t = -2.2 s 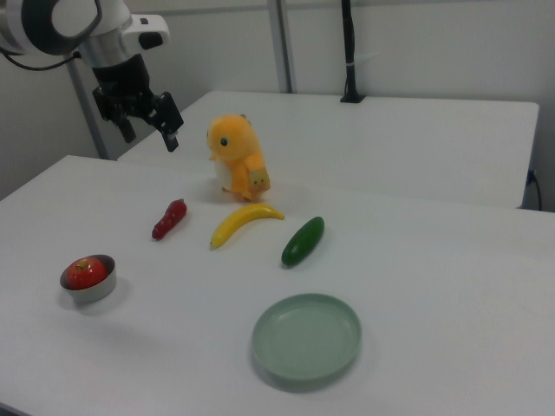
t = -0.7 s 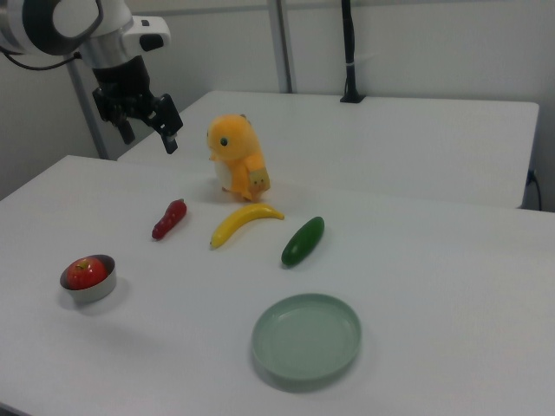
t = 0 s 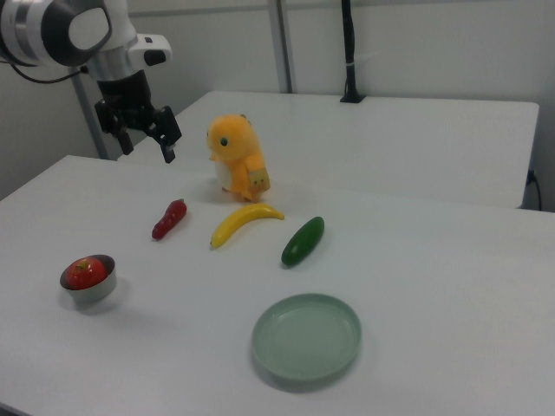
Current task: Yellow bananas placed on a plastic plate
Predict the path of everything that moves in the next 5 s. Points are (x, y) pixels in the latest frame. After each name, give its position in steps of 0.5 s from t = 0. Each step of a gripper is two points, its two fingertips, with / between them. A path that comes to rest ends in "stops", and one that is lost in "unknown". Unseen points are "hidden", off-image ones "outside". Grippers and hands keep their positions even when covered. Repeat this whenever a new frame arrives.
yellow banana: (242, 219) (242, 219) (242, 219) (242, 219) (242, 219) (242, 219) (242, 219) (242, 217) (243, 199) (250, 203) (263, 225)
gripper: (169, 161)/(132, 154) (196, 169)/(161, 162) (220, 189)/(187, 182) (239, 191)/(208, 182) (248, 199)/(220, 190) (248, 208)/(221, 199) (246, 220)/(220, 212) (239, 227)/(230, 224) (240, 215)/(231, 213) (231, 192)/(222, 190) (235, 200)/(225, 197)

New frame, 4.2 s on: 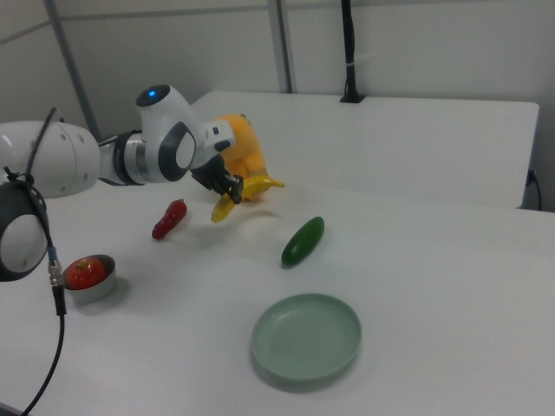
yellow banana: (243, 192) (256, 213) (269, 235) (282, 258) (293, 287) (303, 316) (306, 324) stops
gripper: (239, 201)/(229, 199) (230, 189)/(220, 187) (249, 216)/(239, 212) (277, 267)/(268, 261) (301, 303)/(293, 296) (303, 316)/(292, 306) (309, 317)/(286, 295) (298, 285)/(274, 262) (258, 207)/(233, 185) (179, 163)/(153, 142) (130, 149)/(98, 132)

